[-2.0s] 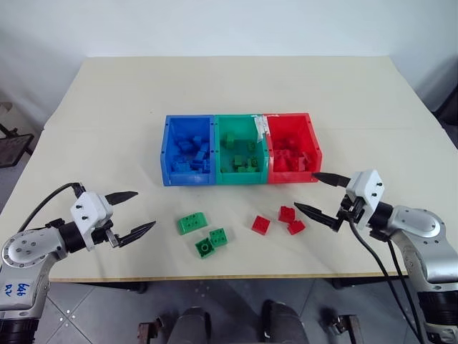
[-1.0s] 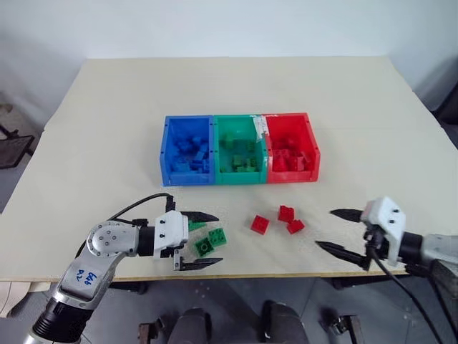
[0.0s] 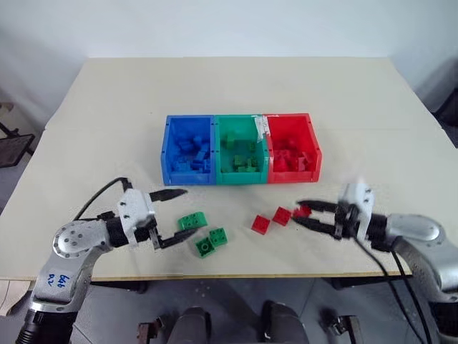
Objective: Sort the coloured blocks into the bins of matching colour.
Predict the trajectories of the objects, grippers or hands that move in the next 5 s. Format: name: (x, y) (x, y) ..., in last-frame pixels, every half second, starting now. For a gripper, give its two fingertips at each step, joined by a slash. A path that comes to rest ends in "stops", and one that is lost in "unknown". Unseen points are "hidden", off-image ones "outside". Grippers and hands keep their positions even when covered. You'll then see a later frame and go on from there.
small red block: (302, 211) (294, 156) (294, 147) (289, 147) (297, 148) (291, 148) (291, 148) (290, 146) (294, 147) (294, 147) hidden
red square block: (282, 216) (279, 216) (282, 216) (278, 215) (284, 214) (295, 134) (280, 154) (278, 154) (282, 155) (282, 155) (276, 155)
red square block: (260, 225) (257, 225) (260, 225) (257, 224) (263, 225) (259, 225) (259, 225) (258, 224) (260, 225) (263, 219) (282, 146)
left gripper: (188, 191)/(198, 229) (161, 188)/(180, 218) (185, 201)/(197, 235) (201, 206)/(209, 244) (200, 211)/(210, 249) (184, 175)/(205, 206) (180, 172)/(201, 201) (195, 201)/(205, 239) (187, 215)/(195, 252) (186, 209)/(198, 245) (174, 191)/(191, 224)
right gripper: (296, 202)/(291, 218) (295, 131)/(279, 145) (322, 167)/(307, 193) (323, 199)/(313, 229) (281, 201)/(275, 219) (304, 118)/(288, 132) (306, 105)/(283, 125) (331, 183)/(323, 214) (257, 209)/(254, 241) (261, 211)/(256, 227) (287, 129)/(272, 147)

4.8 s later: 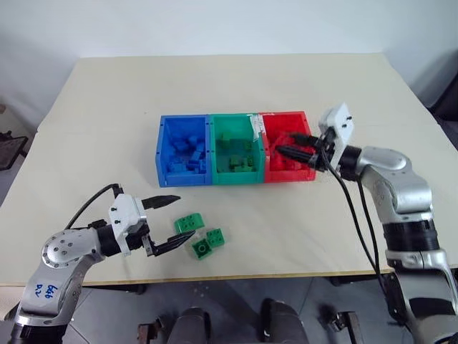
small red block: hidden (286, 145) (286, 145) (292, 146) (296, 146) stops
red square block: (278, 155) (274, 154) (274, 153) (280, 153) (284, 153) stops
red square block: (283, 144) (280, 148) (273, 150) (278, 150) (282, 150) stops
green square block: (215, 238) (213, 239) (212, 239) (216, 238) (220, 234) (225, 216) (225, 211) (218, 234) (218, 233) (237, 198) (243, 168)
green hollow square block: (202, 249) (200, 249) (199, 249) (203, 248) (206, 242) (209, 223) (208, 217) (202, 236) stops
left gripper: (181, 197)/(195, 231) (165, 183)/(184, 213) (137, 205)/(149, 237) (190, 217)/(199, 249) (222, 223)/(228, 248) (223, 208)/(230, 224) (221, 202)/(229, 219) (218, 221)/(224, 245) (219, 222)/(224, 243) (235, 191)/(243, 207) (242, 152)/(255, 170)
right gripper: (288, 134)/(275, 148) (286, 120)/(268, 145) (297, 206)/(296, 242) (294, 207)/(293, 245) (294, 211)/(292, 250) (307, 208)/(300, 244) (324, 198)/(309, 230) (320, 203)/(307, 235) (317, 206)/(305, 240) (330, 195)/(312, 226) (346, 182)/(321, 209)

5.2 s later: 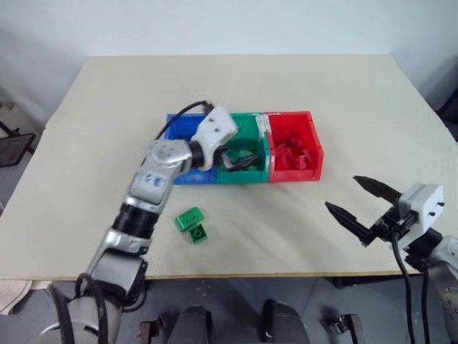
green square block: (244, 157) (239, 163) (239, 163) (239, 163) (245, 163) (241, 164) (237, 164) (235, 164) (239, 164) stops
green hollow square block: (198, 234) (198, 234) (198, 234) (199, 234) (225, 204) (234, 169) (229, 160) (227, 156) (230, 156) stops
long green block: (189, 219) (189, 219) (189, 219) (190, 217) (191, 216) (188, 217) (184, 219) (182, 219) (187, 219) (190, 221) (243, 154)
left gripper: (243, 136)/(258, 156) (150, 182)/(160, 214) (190, 209)/(189, 247) (210, 224)/(208, 255) (237, 196)/(239, 216) (228, 162)/(235, 186) (198, 160)/(207, 188) (125, 205)/(137, 236) (152, 208)/(162, 238) (184, 214)/(194, 229) (233, 148)/(243, 167)
right gripper: (353, 177)/(325, 202) (305, 183)/(295, 220) (296, 201)/(292, 238) (299, 203)/(292, 240) (318, 191)/(303, 224) (325, 184)/(306, 214) (312, 184)/(297, 216) (273, 184)/(269, 221) (283, 192)/(278, 228) (298, 200)/(290, 234) (338, 178)/(313, 202)

